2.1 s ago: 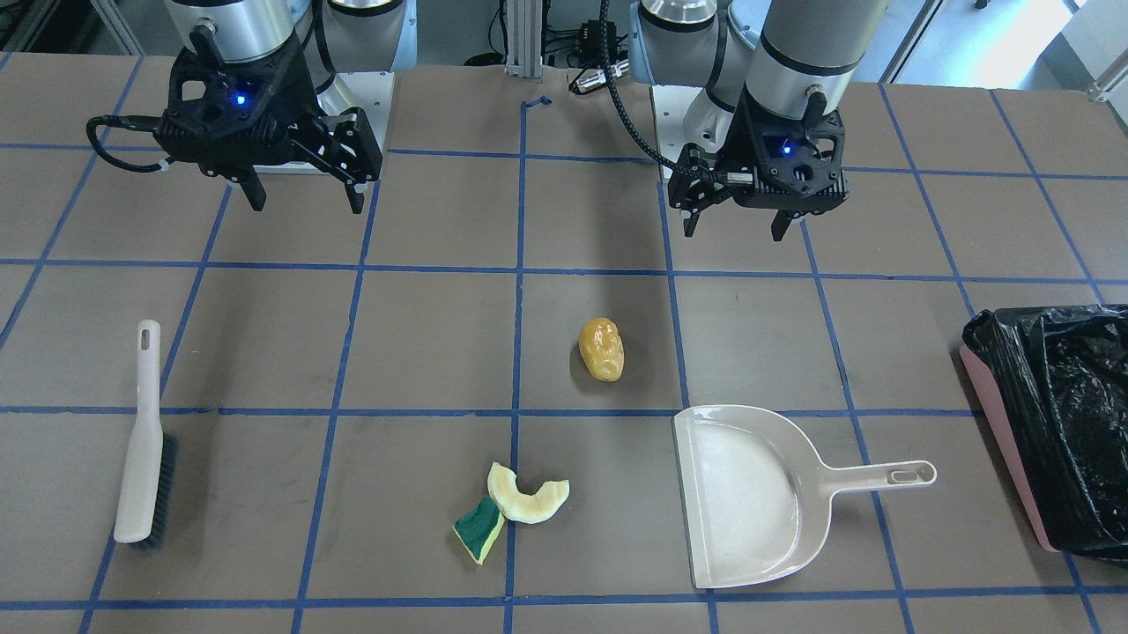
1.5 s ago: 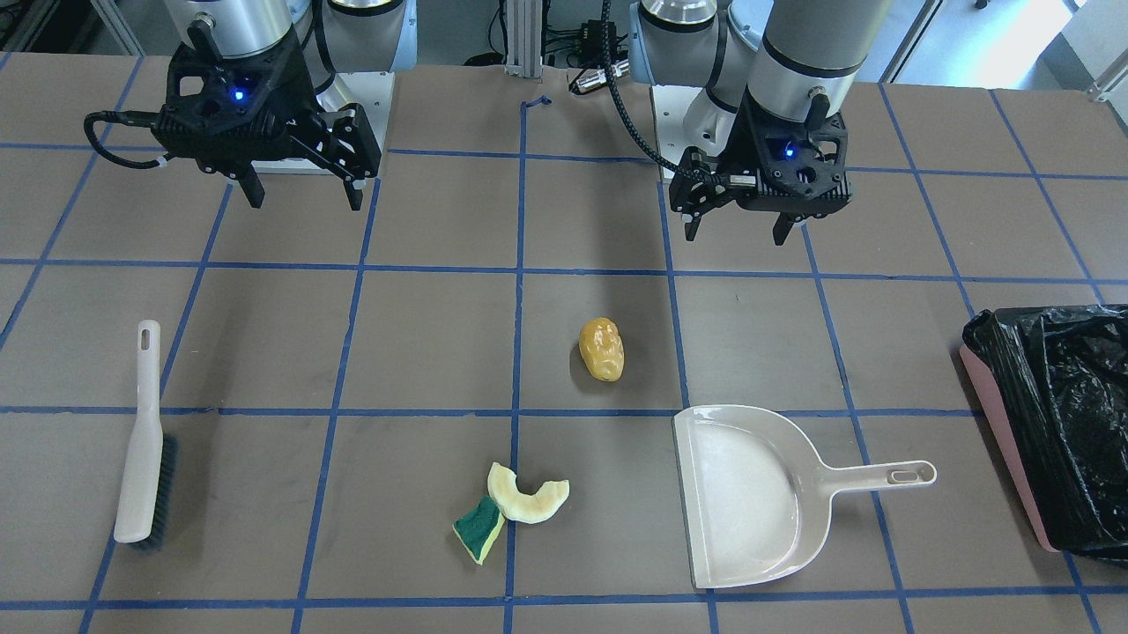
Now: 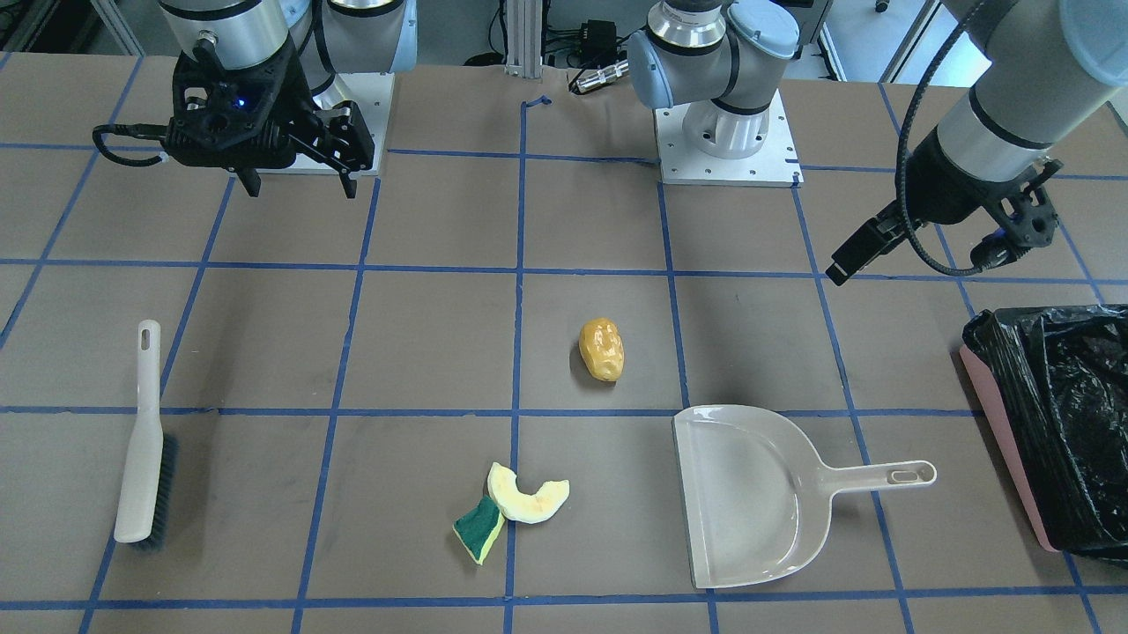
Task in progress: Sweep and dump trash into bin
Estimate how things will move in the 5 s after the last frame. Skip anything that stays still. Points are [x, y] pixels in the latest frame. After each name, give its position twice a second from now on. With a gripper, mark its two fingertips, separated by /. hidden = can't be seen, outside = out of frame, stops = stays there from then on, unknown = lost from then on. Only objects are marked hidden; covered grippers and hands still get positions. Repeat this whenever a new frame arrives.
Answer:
white dustpan: [769, 491] [769, 491] [769, 491] [769, 491] [769, 491] [769, 491] [769, 491] [769, 491] [768, 492] [763, 505] [758, 517]
robot's left gripper: [881, 246]/[833, 281] [901, 278]/[880, 333] [902, 331]/[917, 396] [927, 394]/[960, 462] [915, 455]/[944, 524] [906, 460]/[927, 529] [887, 432]/[900, 497] [894, 442]/[906, 500] [895, 469]/[901, 494] [896, 470]/[903, 496] [911, 471]/[921, 499]
robot's right gripper: [351, 195]/[263, 192] [351, 195]/[263, 196] [300, 218]/[212, 220] [222, 268]/[134, 273] [172, 313]/[86, 323] [163, 347]/[83, 361] [168, 350]/[93, 364] [178, 357]/[110, 370] [183, 362]/[125, 373] stops

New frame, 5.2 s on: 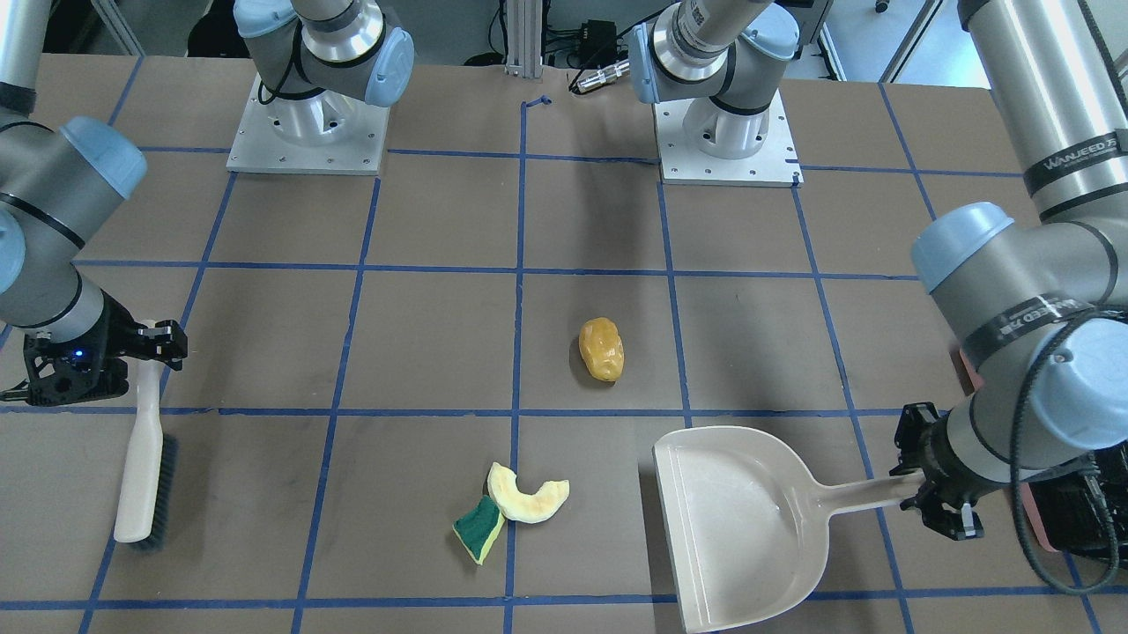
white hand brush: [144, 447] [142, 447] [159, 451] [214, 464] [268, 477] [354, 480] [446, 482] [497, 472] [519, 453] [538, 434] [515, 414]
white dustpan: [756, 521] [713, 511] [679, 502] [662, 498] [646, 494] [634, 496] [622, 500] [603, 501] [578, 500] [557, 497] [584, 483]
pale curved bread piece: [527, 498] [527, 498] [527, 498] [527, 498] [527, 498] [531, 496] [537, 493] [549, 486] [566, 477] [583, 467] [609, 452]
green and yellow sponge: [478, 528] [478, 528] [478, 528] [478, 528] [478, 528] [489, 528] [503, 528] [522, 520] [543, 505] [563, 491] [580, 480]
robot's left gripper: [899, 476]/[909, 504] [833, 477]/[840, 504] [806, 462]/[812, 488] [782, 454]/[787, 480] [772, 457]/[778, 483] [761, 463]/[767, 489] [746, 466]/[751, 492] [741, 469]/[746, 496] [720, 484]/[724, 510] [686, 487]/[688, 513] [694, 487]/[695, 513]
robot's right gripper: [178, 364]/[127, 371] [175, 364]/[136, 369] [159, 365]/[139, 368] [205, 380]/[184, 381] [291, 383]/[270, 383] [393, 389]/[373, 388] [472, 402]/[453, 400] [538, 379]/[520, 377] [567, 366]/[549, 364] [564, 336]/[545, 334] [533, 316]/[514, 313]

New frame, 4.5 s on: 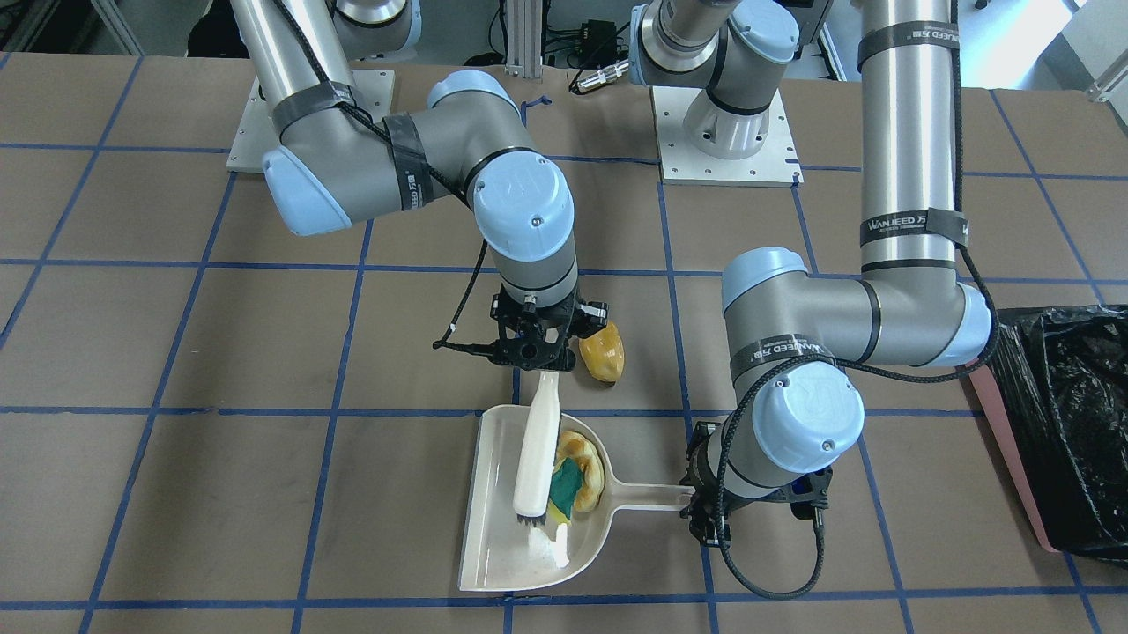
white hand brush: [539, 435] [517, 415] [494, 396] [487, 366] [496, 327] [512, 304] [535, 297] [558, 306] [582, 318] [603, 328] [576, 308]
white dustpan: [555, 498] [582, 484] [609, 470] [644, 440] [689, 393] [713, 372] [718, 372] [700, 373] [677, 374] [655, 374] [642, 362]
yellow-brown potato: [601, 349] [601, 349] [601, 349] [601, 349] [601, 349] [601, 349] [601, 349] [611, 355] [622, 363] [632, 369] [620, 357]
pale curved bread piece: [582, 468] [608, 453] [634, 438] [668, 409] [713, 365] [734, 345] [736, 345] [716, 346] [692, 346] [669, 346] [663, 337]
green and yellow sponge: [562, 491] [579, 481] [596, 470] [627, 442] [674, 396] [699, 375] [704, 375] [690, 378] [673, 382] [657, 385] [647, 378]
robot's left gripper: [687, 487]/[688, 513] [692, 487]/[694, 513] [725, 475]/[727, 502] [806, 430]/[809, 458] [840, 380]/[842, 406] [851, 350]/[854, 374] [842, 352]/[845, 374] [824, 351]/[829, 373] [790, 351]/[795, 372] [771, 351]/[775, 373] [759, 358]/[759, 380]
robot's right gripper: [565, 340]/[546, 338] [535, 316]/[516, 314] [517, 304]/[498, 301] [507, 274]/[488, 271] [508, 238]/[490, 235] [543, 219]/[526, 216] [556, 218]/[539, 216] [571, 222]/[555, 219] [596, 239]/[580, 236] [627, 251]/[611, 248] [610, 229]/[594, 226]

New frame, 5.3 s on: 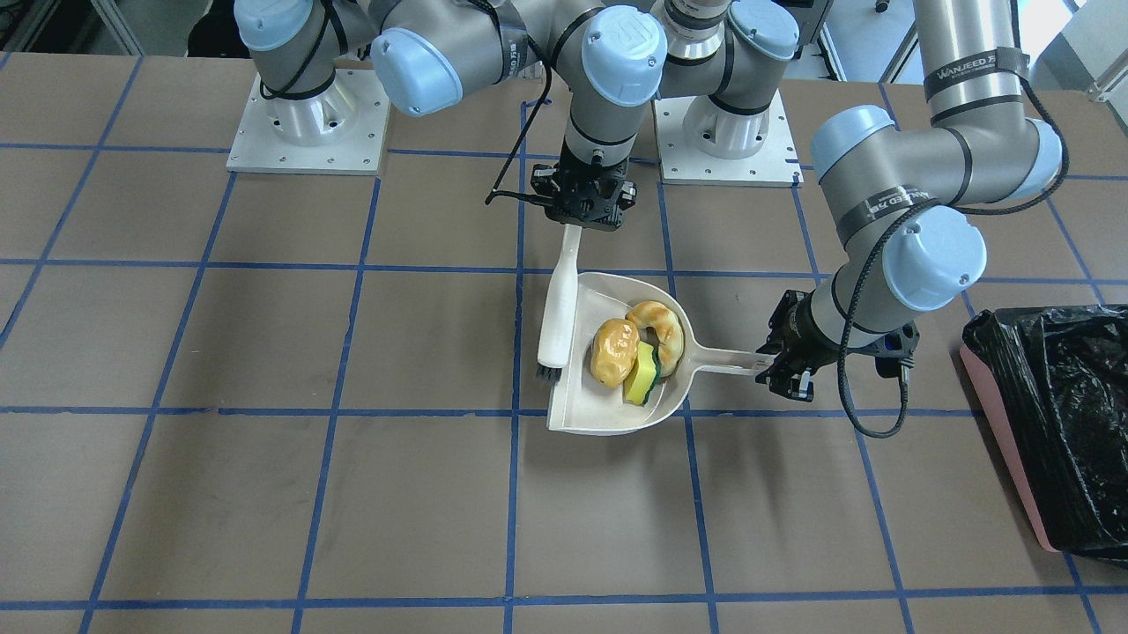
white hand brush: [561, 296] [478, 332] [313, 399] [206, 433] [129, 453] [133, 461] [136, 469] [137, 474] [136, 477] [133, 486] [131, 487]
white dustpan: [634, 354] [649, 362] [724, 364] [840, 367] [960, 370] [1029, 368] [1099, 367] hidden hidden hidden hidden
yellow-brown potato: [613, 350] [626, 357] [697, 359] [812, 362] [927, 365] hidden hidden hidden hidden hidden hidden
pale curved bread piece: [659, 331] [672, 337] [743, 337] [853, 334] [961, 331] hidden hidden hidden hidden hidden hidden
green and yellow sponge: [641, 373] [656, 381] [730, 386] [848, 391] [966, 394] hidden hidden hidden hidden hidden hidden
robot's left gripper: [761, 357]/[761, 379] [772, 363]/[773, 386] [853, 365]/[857, 389] [966, 360]/[972, 386] [1104, 355]/[1115, 382] outside outside outside outside outside outside
robot's right gripper: [581, 221]/[564, 218] [509, 239]/[490, 236] [345, 302]/[324, 301] [218, 330]/[195, 330] [156, 363]/[134, 363] [152, 383]/[131, 382] [172, 387]/[152, 385] [173, 386]/[153, 386] [171, 390]/[150, 389] [168, 402]/[147, 402] [170, 403]/[142, 402]

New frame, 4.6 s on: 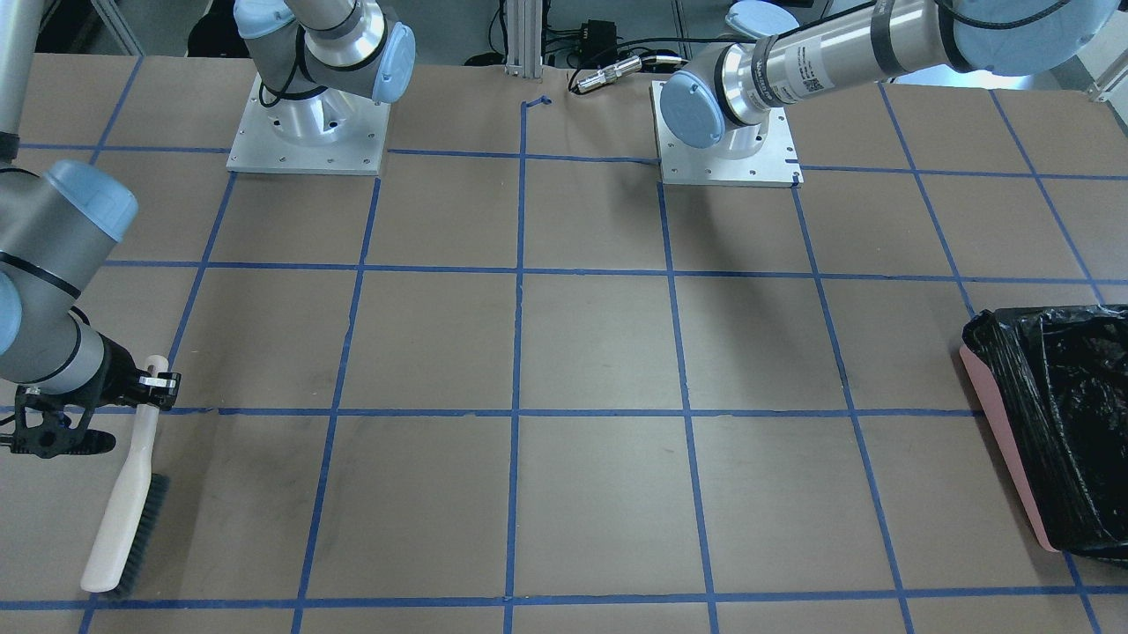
white dustpan: hidden hidden hidden hidden [1084, 439] [1005, 456] [892, 482] [824, 497] [784, 505] [775, 504] [766, 502]
robot's left gripper: outside outside outside outside outside outside [1044, 455]/[1052, 483] [959, 482]/[965, 510] [918, 486]/[921, 513] [898, 486]/[901, 513] [892, 489]/[896, 515]
robot's right gripper: [168, 403]/[147, 402] [171, 403]/[139, 402] [178, 405]/[108, 403] [160, 394]/[83, 390] [158, 345]/[73, 341] [202, 299]/[108, 301] [259, 280]/[167, 284] [298, 281]/[207, 286] [293, 279]/[201, 282] stops

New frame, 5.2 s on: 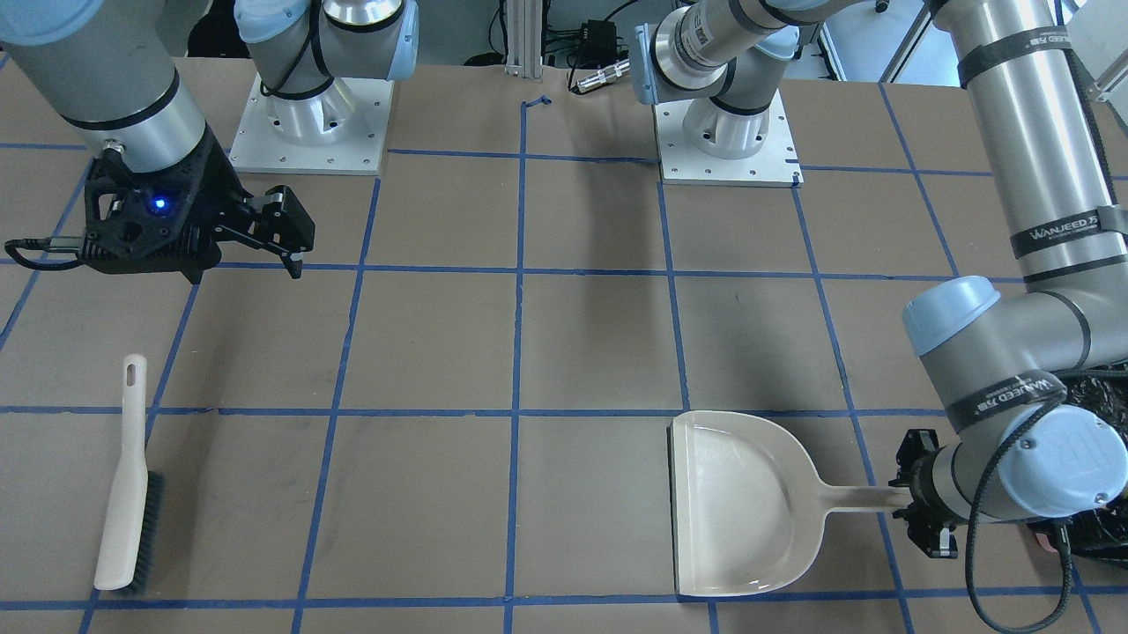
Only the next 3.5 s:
robot's left gripper: [895, 487]/[899, 513] [895, 480]/[900, 511] [909, 464]/[919, 517] [940, 446]/[962, 526] [987, 427]/[984, 506] [996, 404]/[940, 458] [888, 316]/[800, 339] [798, 242]/[716, 255]
robot's right gripper: [297, 272]/[206, 277] [326, 268]/[236, 271] [344, 270]/[254, 269] stops

